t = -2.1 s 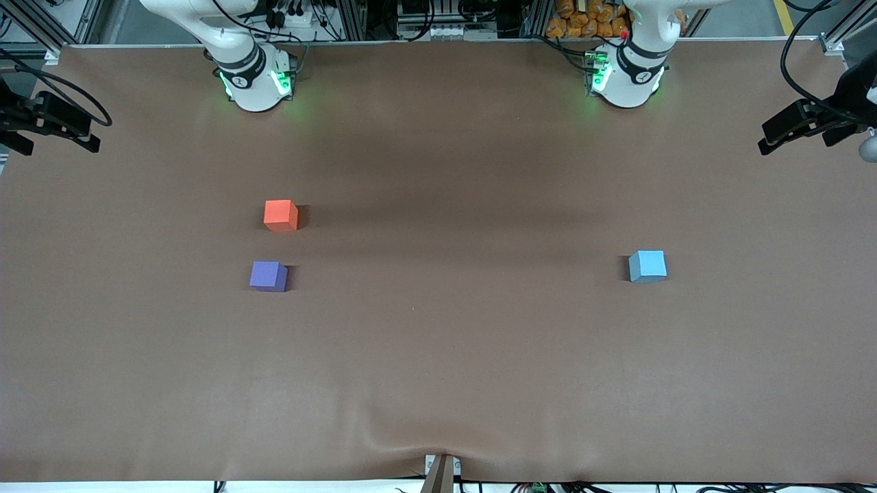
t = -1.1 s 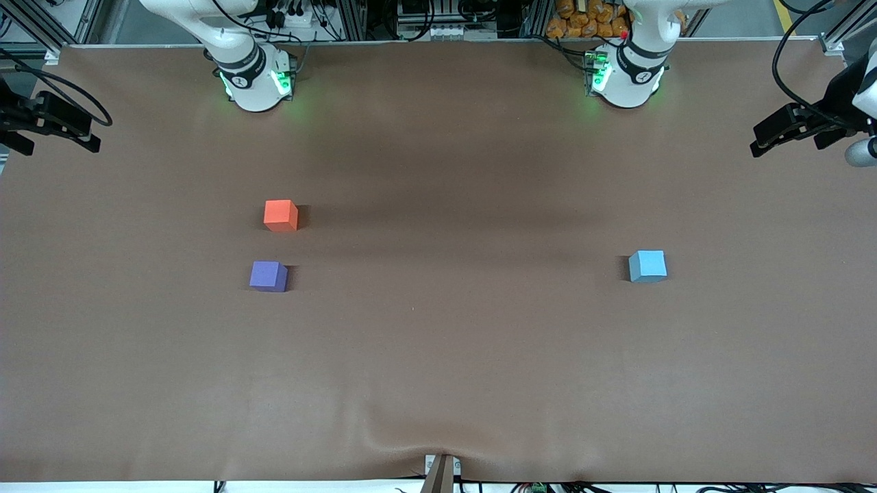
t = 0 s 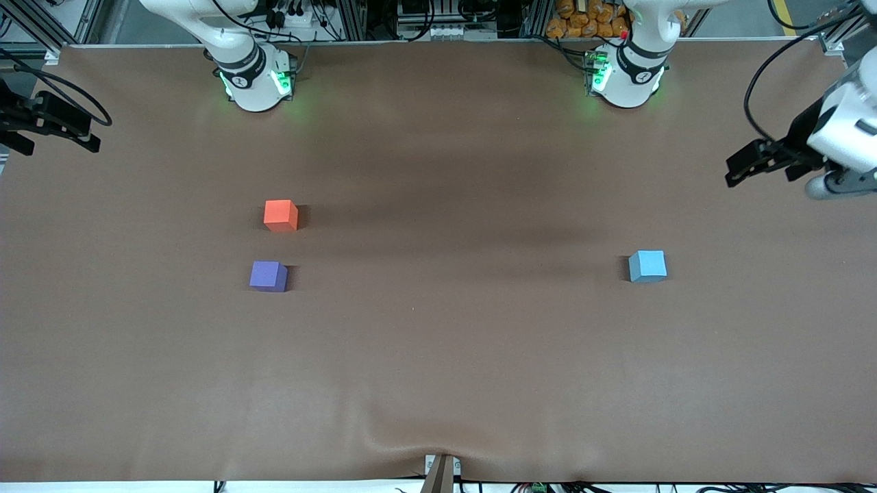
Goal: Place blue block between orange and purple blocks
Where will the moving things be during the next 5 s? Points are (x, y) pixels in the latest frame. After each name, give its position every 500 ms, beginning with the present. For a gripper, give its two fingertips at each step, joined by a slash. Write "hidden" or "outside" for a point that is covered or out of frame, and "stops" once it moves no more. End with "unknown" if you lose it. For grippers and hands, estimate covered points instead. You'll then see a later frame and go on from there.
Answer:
light blue block: (648, 267) (648, 267) (648, 267) (648, 267) (648, 267) (648, 267) (624, 268) (552, 272) (480, 275) (416, 264) (397, 249)
robot's left gripper: (731, 182)/(785, 175) (698, 218)/(746, 213) (669, 243)/(710, 238) (654, 254)/(692, 249) (640, 265)/(675, 260) (634, 265)/(668, 262) (633, 268)/(654, 267) (576, 281)/(598, 282) (478, 277)/(500, 281) (402, 251)/(422, 259) (387, 238)/(408, 249)

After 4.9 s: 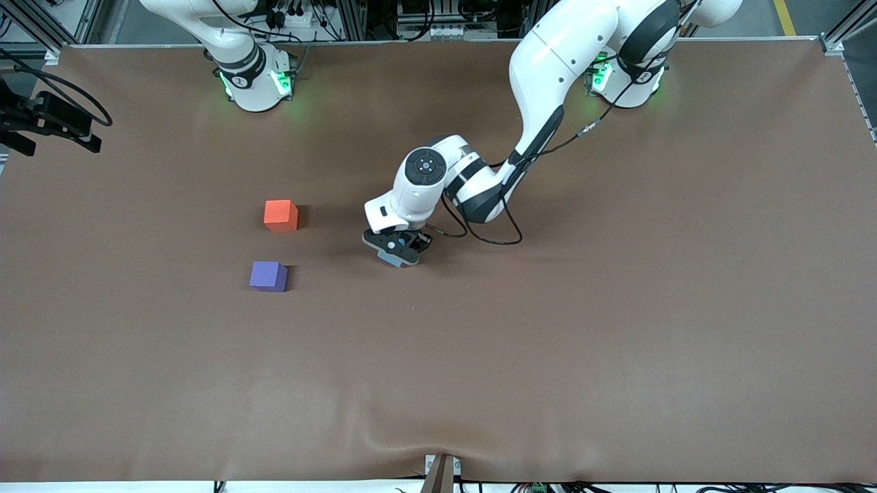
light blue block: (397, 249) (397, 249) (397, 249) (397, 249) (397, 249) (397, 249) (397, 249) (397, 251) (397, 252) (398, 253) (370, 250)
robot's left gripper: (386, 239)/(405, 248) (371, 237)/(406, 249) (441, 239)/(488, 241) (641, 255)/(691, 236) (784, 216)/(838, 194) (802, 181)/(858, 164) (804, 172)/(859, 160) (795, 172)/(851, 162) (794, 175)/(850, 165) (795, 179)/(851, 169) (782, 183)/(838, 174)
robot's right gripper: (36, 150)/(97, 147) (36, 150)/(97, 147) (53, 159)/(112, 155) (122, 193)/(176, 184) (208, 201)/(259, 203) (327, 213)/(369, 230) (372, 223)/(405, 242) (384, 228)/(415, 245) (384, 238)/(415, 255) (392, 245)/(410, 257) (371, 243)/(389, 252)

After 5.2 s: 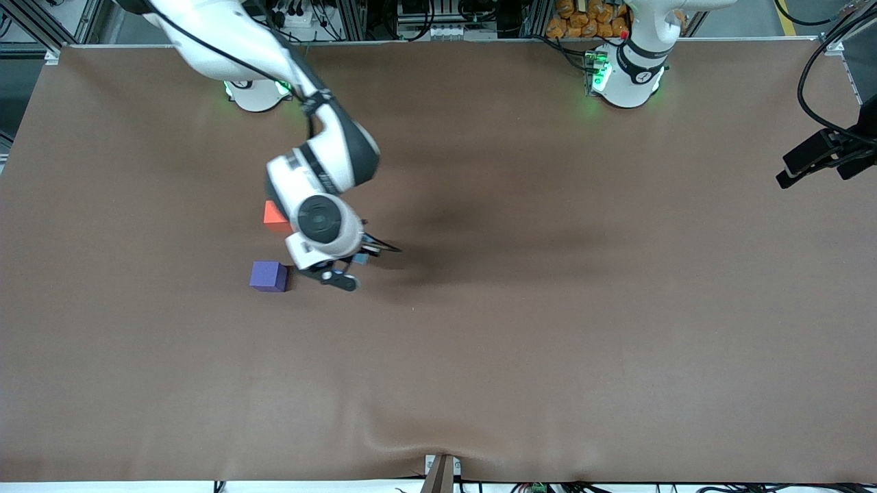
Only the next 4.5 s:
light blue block: (352, 248) (300, 245) (282, 244) (278, 247) stops
robot's left gripper: (783, 183)/(838, 175) (787, 185)/(842, 176) (794, 189)/(850, 179) (798, 196)/(853, 186) (802, 198)/(857, 188) (804, 198)/(859, 187) (804, 198)/(859, 187) (804, 198)/(859, 187) (802, 198)/(857, 188) (795, 196)/(851, 187)
robot's right gripper: (340, 242)/(361, 248) (281, 243)/(304, 243) (269, 242)/(291, 242) (264, 245)/(284, 244) (261, 248)/(280, 248) (260, 249)/(279, 250) (256, 247)/(283, 248) (245, 239)/(281, 240) (203, 242)/(248, 241) (118, 214)/(173, 214)

